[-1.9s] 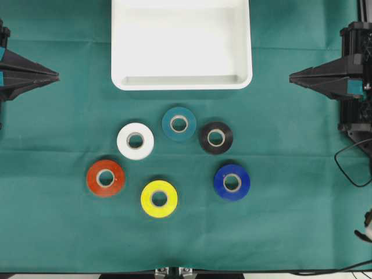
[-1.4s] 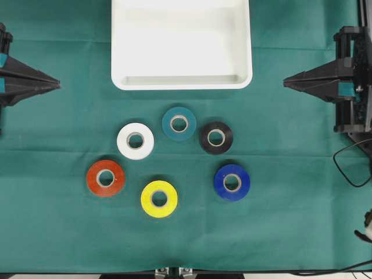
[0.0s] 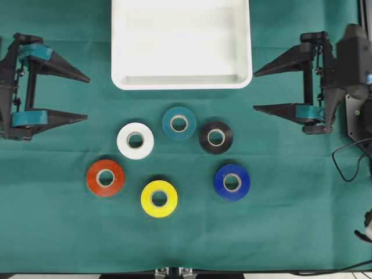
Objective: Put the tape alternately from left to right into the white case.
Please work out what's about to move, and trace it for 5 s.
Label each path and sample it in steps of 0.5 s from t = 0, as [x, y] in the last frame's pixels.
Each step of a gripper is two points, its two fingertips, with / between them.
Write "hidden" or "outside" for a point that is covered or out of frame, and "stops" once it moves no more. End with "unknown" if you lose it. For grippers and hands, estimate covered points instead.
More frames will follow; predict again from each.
robot's left gripper: [90, 77]/[85, 121] [101, 80]/[100, 121] [112, 86]/[112, 125] stops
robot's right gripper: [257, 112]/[257, 72] [244, 115]/[245, 77] [228, 121]/[230, 86] [225, 121]/[228, 87] [214, 141]/[215, 106] [197, 148]/[198, 114] [184, 152]/[185, 119] [179, 156]/[180, 124] [178, 156]/[181, 126] [179, 146]/[180, 136] [177, 147]/[178, 137]

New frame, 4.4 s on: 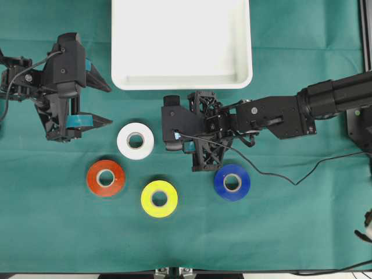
teal tape roll: hidden hidden hidden [181, 123] hidden [218, 52] [218, 53] stops
robot's right gripper: [179, 146]/[180, 136] [177, 147]/[177, 137] [179, 144]/[179, 134] [183, 140]/[183, 129] [199, 102]/[200, 92] [211, 68]/[215, 58] [212, 67]/[216, 58] [212, 67]/[216, 58] [209, 77]/[220, 49] [209, 75]/[220, 47] [207, 87]/[215, 56]

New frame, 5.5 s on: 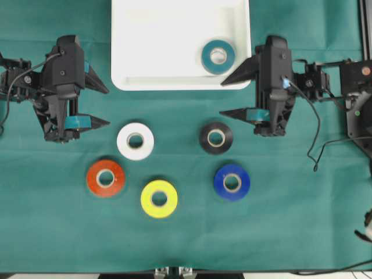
red tape roll: [106, 178] [106, 178] [106, 178] [106, 178] [106, 178] [106, 177] [106, 176] [105, 174] [104, 173] [97, 177] [94, 177]
robot's left gripper: [108, 88]/[109, 126] [107, 89]/[108, 126] [105, 98]/[106, 135] [95, 129]/[94, 164] [101, 141]/[102, 175] [100, 144]/[105, 177] [104, 147]/[109, 179] [103, 151]/[107, 177] [103, 162]/[103, 165] [100, 165]/[100, 168] [94, 165]/[94, 168]
robot's right gripper: [222, 115]/[225, 82] [229, 137]/[228, 104] stops

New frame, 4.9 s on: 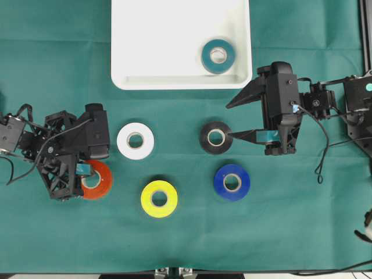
red tape roll: [92, 180] [101, 165] [112, 121] [126, 76] [135, 43] [137, 28] [140, 22] [142, 21] stops
robot's left gripper: [94, 165]/[94, 168] [103, 153]/[103, 156] [112, 107]/[113, 110] [126, 54]/[127, 57] [141, 25]/[141, 28] [140, 12]/[141, 15] [140, 8]/[141, 12] outside/[145, 24] outside/[144, 24] [135, 21]/[138, 52] [123, 60]/[123, 92]

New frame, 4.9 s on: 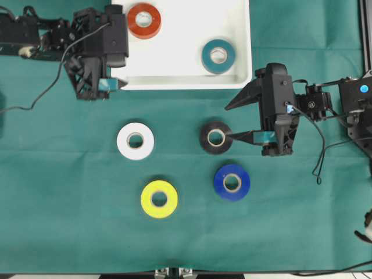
black tape roll: [216, 138] [216, 138] [216, 138] [216, 138] [216, 138] [216, 138] hidden hidden hidden hidden [202, 138]
robot's left gripper: [126, 52]/[127, 84] [119, 87]/[118, 120] [121, 100]/[118, 133] [121, 100]/[117, 133] [121, 101]/[117, 133] [120, 101]/[116, 134] [118, 101]/[114, 134] [118, 102]/[114, 134] [118, 103]/[114, 136] stops
robot's right gripper: [229, 140]/[229, 107] [229, 140]/[229, 107] [229, 140]/[229, 107] [230, 145]/[229, 113] [220, 162]/[221, 131] [213, 164]/[218, 134] [211, 165]/[217, 136] [208, 166]/[214, 138] [207, 156]/[209, 146] [203, 158]/[205, 148] [201, 158]/[202, 148]

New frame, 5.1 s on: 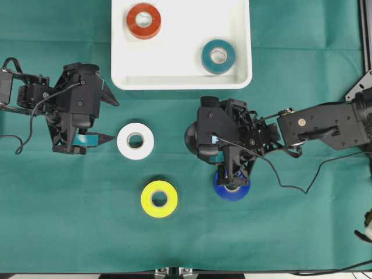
black tape roll: [202, 138] [185, 109] [167, 80] [151, 58] [146, 55] [146, 56] [143, 60] stops
robot's right gripper: [199, 158]/[201, 148] [182, 131]/[184, 120] [162, 98]/[164, 88] [145, 77]/[148, 67] [142, 72]/[145, 63] [142, 73]/[146, 62] [140, 81]/[148, 53] [141, 88]/[149, 59] [163, 110]/[167, 78] [184, 129]/[185, 96] [201, 143]/[200, 110]

